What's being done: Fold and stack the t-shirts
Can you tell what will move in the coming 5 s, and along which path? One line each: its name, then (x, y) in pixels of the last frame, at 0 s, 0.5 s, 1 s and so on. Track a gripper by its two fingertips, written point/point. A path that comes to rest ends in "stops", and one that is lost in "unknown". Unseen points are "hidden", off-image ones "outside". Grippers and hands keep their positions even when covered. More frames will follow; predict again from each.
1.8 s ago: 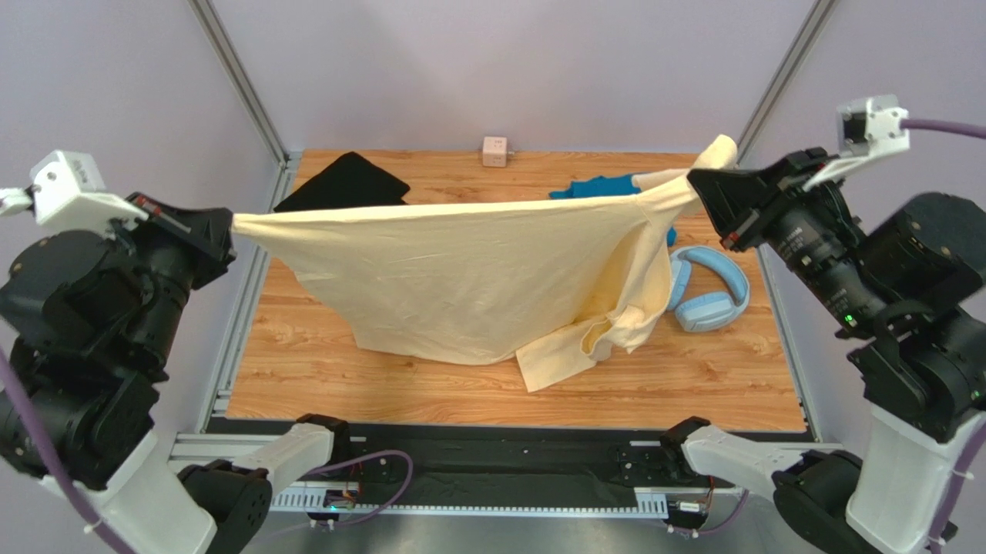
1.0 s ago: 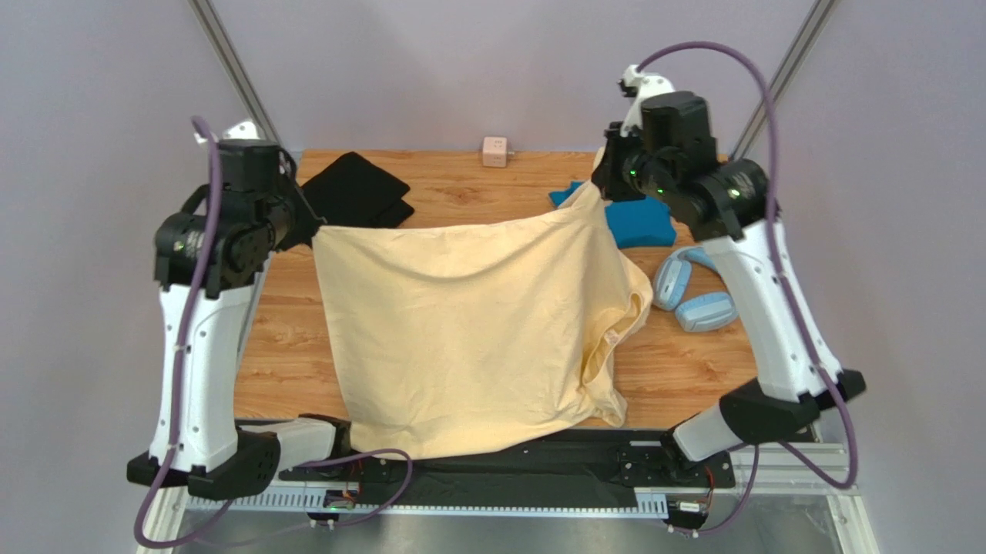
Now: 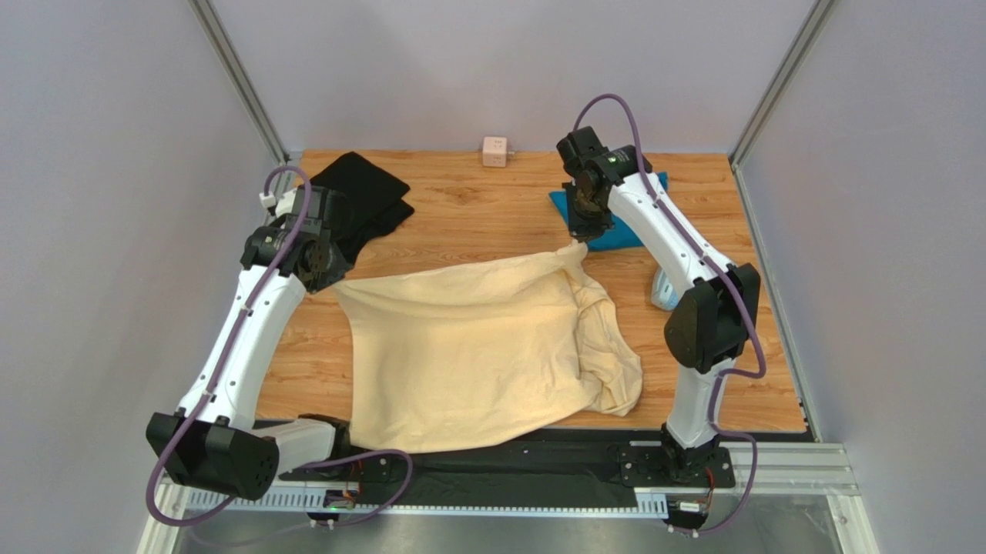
pale yellow t-shirt: (481, 352) (483, 356) (485, 358) (485, 359) (485, 359) (485, 359) (485, 360) (478, 333) (483, 298) (508, 277) (512, 296)
robot's left gripper: (329, 278)/(329, 278) (339, 289)/(339, 289) (336, 295)/(336, 295) (335, 296)/(335, 296) (333, 304)/(333, 304) (334, 307)/(334, 307) (335, 310)/(335, 310) (324, 281)/(324, 281) (271, 231)/(271, 231) (164, 230)/(164, 230) (124, 254)/(124, 254)
robot's right gripper: (583, 241)/(583, 241) (533, 261)/(533, 261) (522, 277)/(537, 277) (524, 242)/(543, 243) (507, 258)/(527, 259) (502, 272)/(523, 272) (513, 280)/(513, 280) (549, 203)/(549, 203) (658, 135)/(658, 135) (772, 145)/(772, 145) (810, 149)/(810, 149)

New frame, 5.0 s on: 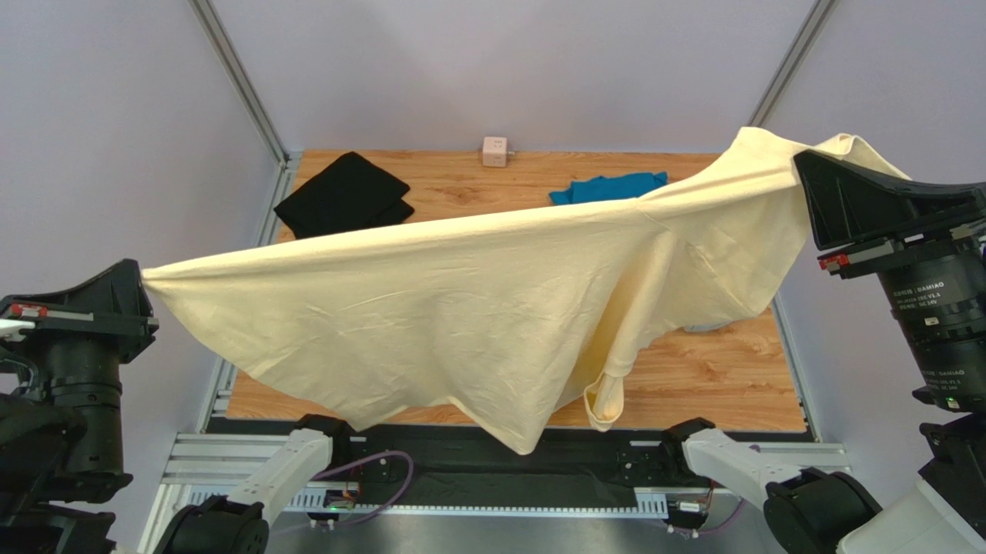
pale yellow t-shirt: (512, 297) (507, 338) (471, 357) (455, 338) (449, 331) (453, 351) stops
robot's left gripper: (127, 253)/(127, 253) (285, 290)/(285, 290) (288, 293)/(288, 293) (272, 251)/(272, 251) (275, 255)/(275, 255) (278, 288)/(278, 288) (278, 291)/(278, 291) (279, 292)/(279, 292) (281, 294)/(281, 294) (285, 297)/(285, 297) (287, 288)/(287, 288)
robot's right gripper: (809, 146)/(809, 146) (633, 155)/(633, 155) (598, 206)/(598, 206) (583, 172)/(583, 172) (561, 196)/(561, 196) (502, 258)/(511, 258) (535, 218)/(555, 221) (540, 231)/(559, 235) (535, 234)/(550, 238) (541, 237)/(541, 237) (551, 208)/(551, 208)

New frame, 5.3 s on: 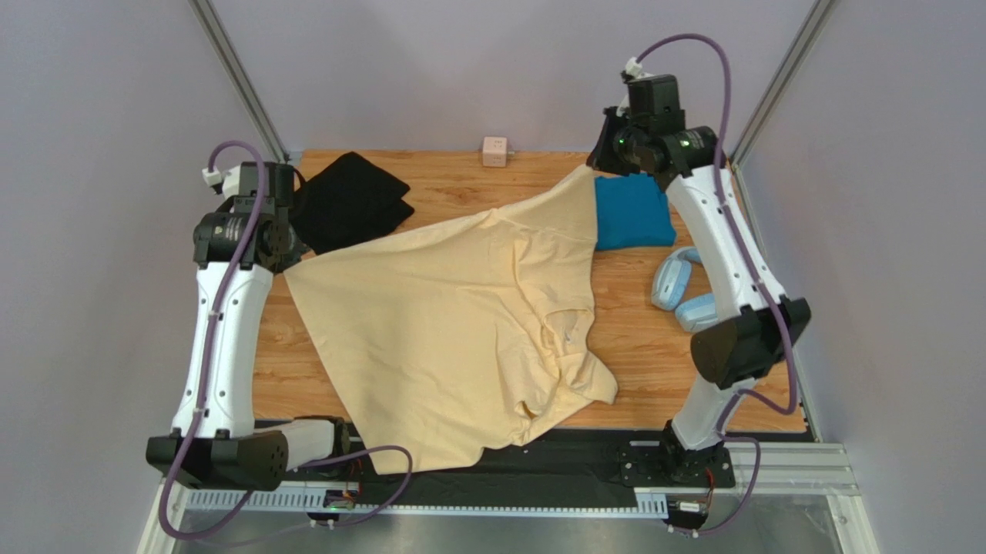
pale yellow t-shirt: (458, 322) (490, 309) (561, 300) (525, 321) (479, 358) (478, 351) (477, 351) (478, 356) (481, 358) (481, 368) (482, 380)
robot's left gripper: (278, 261)/(278, 261) (248, 240)/(248, 240) (163, 247)/(163, 247) (223, 234)/(223, 234) (278, 282)/(278, 282) (279, 271)/(279, 271) (289, 266)/(289, 266) (299, 267)/(299, 267) (307, 276)/(307, 276) (307, 319)/(307, 319) (296, 325)/(296, 325)
robot's right gripper: (592, 162)/(592, 162) (710, 140)/(710, 140) (918, 163)/(918, 163) (753, 104)/(753, 104) (626, 199)/(626, 199) (604, 189)/(604, 189) (588, 186)/(588, 186) (591, 209)/(591, 209) (594, 208)/(594, 208) (595, 249)/(595, 249) (603, 275)/(603, 275)

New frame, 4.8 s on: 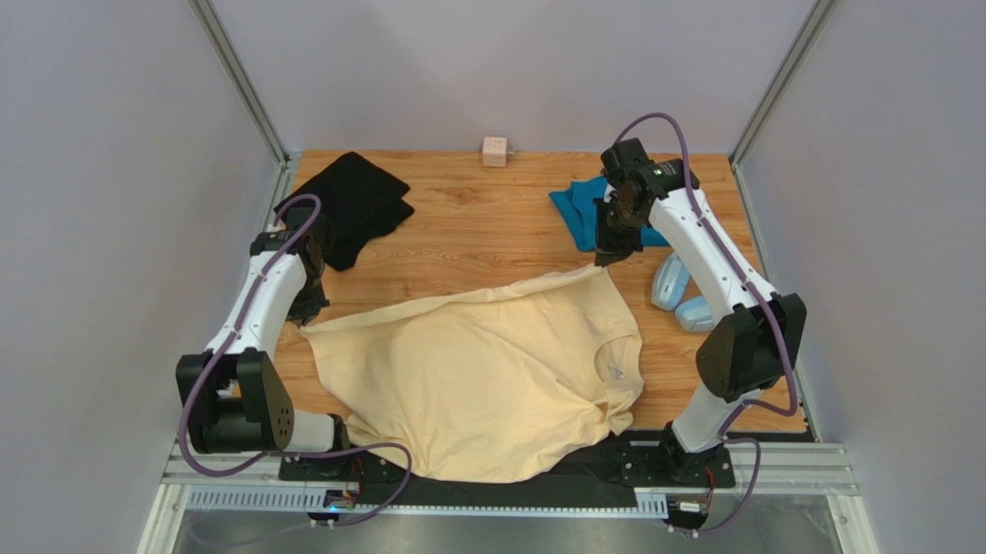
robot's left gripper: (299, 325)/(299, 325) (297, 332)/(297, 332) (294, 330)/(294, 330) (297, 335)/(297, 335) (299, 345)/(299, 345) (289, 347)/(300, 344) (312, 334)/(321, 331) (346, 342)/(346, 342) (348, 341)/(348, 341) (349, 316)/(349, 316) (354, 309)/(354, 309)
robot's right gripper: (600, 264)/(600, 264) (607, 284)/(607, 284) (618, 288)/(618, 288) (621, 306)/(621, 306) (616, 328)/(616, 328) (614, 319)/(628, 320) (592, 315)/(605, 316) (590, 314)/(597, 314) (585, 301)/(585, 301) (581, 290)/(581, 290) (570, 268)/(579, 270)

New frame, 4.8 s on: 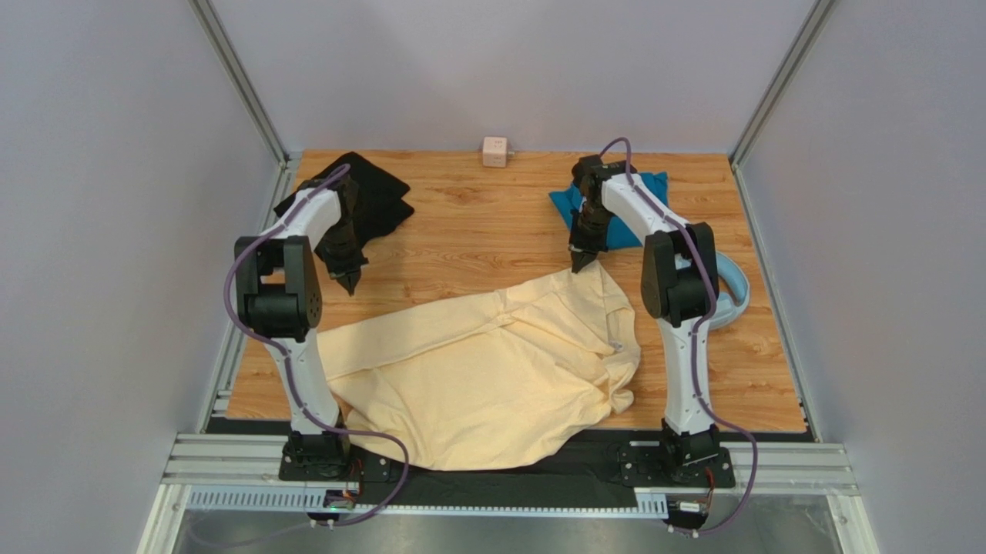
pale yellow t-shirt: (482, 372) (482, 372) (482, 372) (482, 372) (482, 372) (482, 372) (482, 372) (472, 357) stops
robot's left gripper: (351, 294)/(351, 294) (359, 315)/(361, 314) (365, 327)/(365, 327) (359, 320)/(359, 320) (361, 322)/(362, 321) (373, 338)/(375, 337) (375, 342)/(375, 342) (368, 317)/(368, 317) (369, 303)/(369, 303) (369, 295)/(369, 295) (368, 305)/(368, 305)
robot's right gripper: (575, 271)/(575, 271) (549, 259)/(564, 262) (555, 293)/(556, 293) (554, 290)/(554, 290) (546, 290)/(557, 291) (543, 292)/(560, 295) (552, 294)/(552, 294) (544, 276)/(544, 276) (545, 262)/(545, 262) (547, 248)/(555, 250) (566, 291)/(568, 292)

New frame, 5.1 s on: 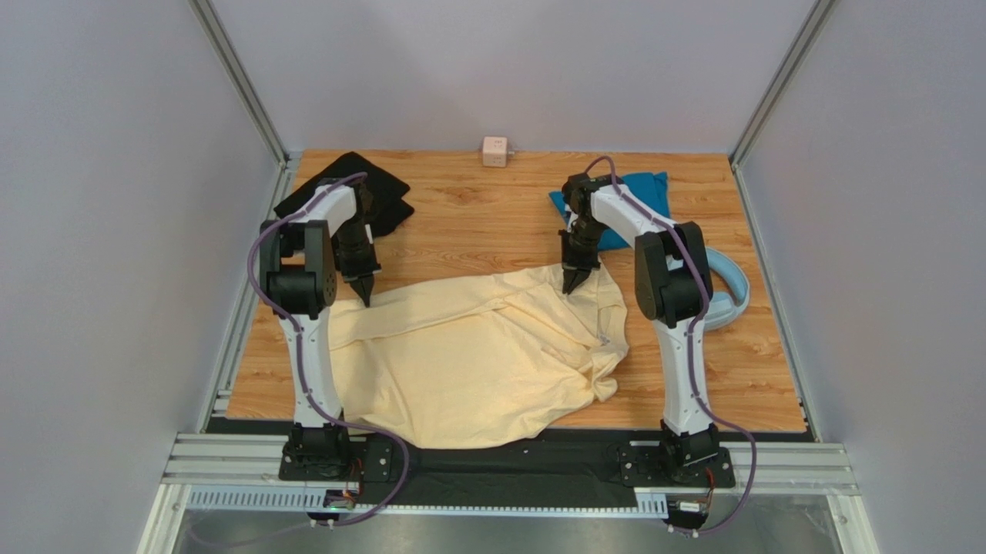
pale yellow t-shirt: (467, 352) (458, 349) (455, 342) (451, 334) stops
robot's left gripper: (368, 305)/(368, 305) (357, 303)/(357, 303) (359, 292)/(359, 292) (361, 284)/(361, 284) (361, 273)/(361, 273) (357, 294)/(357, 294) stops
robot's right gripper: (567, 292)/(567, 292) (546, 281)/(546, 281) (534, 264)/(534, 264) (543, 250)/(543, 250) (536, 238)/(546, 243) (526, 232)/(539, 239) (507, 237)/(520, 242) (511, 236)/(523, 242) (516, 234)/(528, 239) (519, 241)/(523, 243) (517, 251)/(517, 251)

